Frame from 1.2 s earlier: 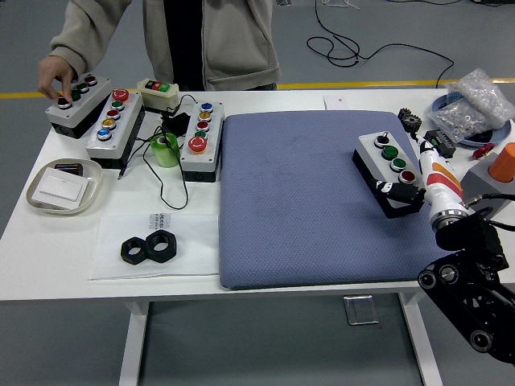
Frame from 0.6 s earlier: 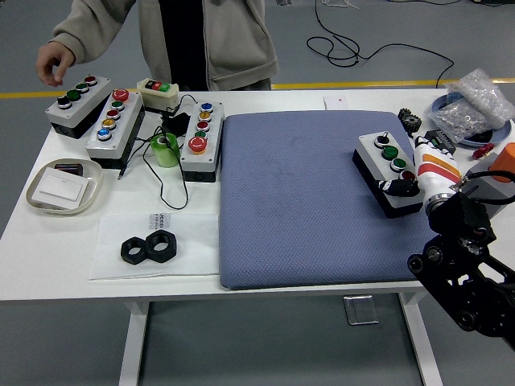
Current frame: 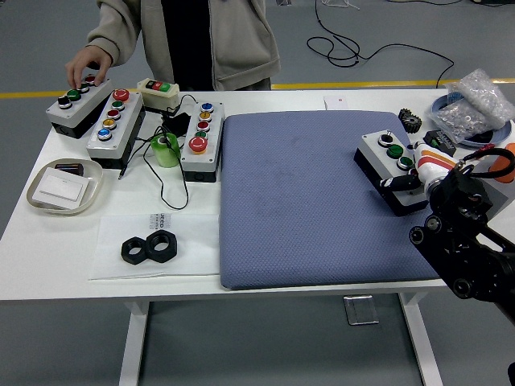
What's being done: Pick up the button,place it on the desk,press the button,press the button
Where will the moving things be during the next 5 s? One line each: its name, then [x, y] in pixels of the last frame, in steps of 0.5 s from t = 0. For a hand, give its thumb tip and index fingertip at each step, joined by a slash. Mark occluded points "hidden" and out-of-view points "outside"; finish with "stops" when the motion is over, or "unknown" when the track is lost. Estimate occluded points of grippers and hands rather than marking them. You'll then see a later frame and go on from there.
grey four-button control box: [392, 172] [387, 175] [348, 181] [310, 207] [314, 222] stops
human hand on the left: [97, 84]/[78, 88] [97, 84]/[79, 88] [97, 84]/[80, 88] [97, 84]/[80, 88] [97, 84]/[80, 88] [106, 80]/[94, 88] [114, 74]/[105, 85] [99, 73]/[84, 79] stops
right robot hand: [380, 184]/[408, 147] [380, 191]/[404, 152] [350, 199]/[356, 154] [320, 229]/[307, 179] [327, 242]/[306, 189] [327, 230]/[313, 166] [339, 212]/[333, 155] [369, 212]/[346, 184] [365, 227]/[340, 200] [366, 234]/[344, 207] [370, 231]/[346, 205]

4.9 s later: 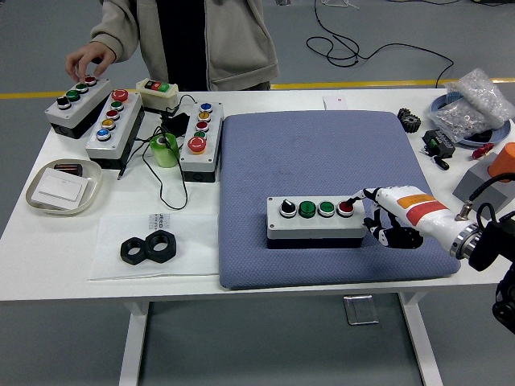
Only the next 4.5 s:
human hand on the left: [96, 76]/[82, 80] [97, 76]/[81, 81] [99, 77]/[80, 81] [99, 77]/[80, 82] [100, 77]/[83, 81] [96, 78]/[89, 79] [88, 79]/[83, 84] [79, 89]/[70, 93] [81, 98]/[65, 95] [81, 96]/[64, 96]
right robot hand: [370, 229]/[345, 203] [369, 233]/[345, 207] [363, 233]/[336, 206] [354, 233]/[324, 205] [356, 230]/[327, 203] [358, 209]/[336, 170] [343, 194]/[350, 127] [381, 155]/[402, 103] [438, 149]/[435, 126] [456, 154]/[435, 135]

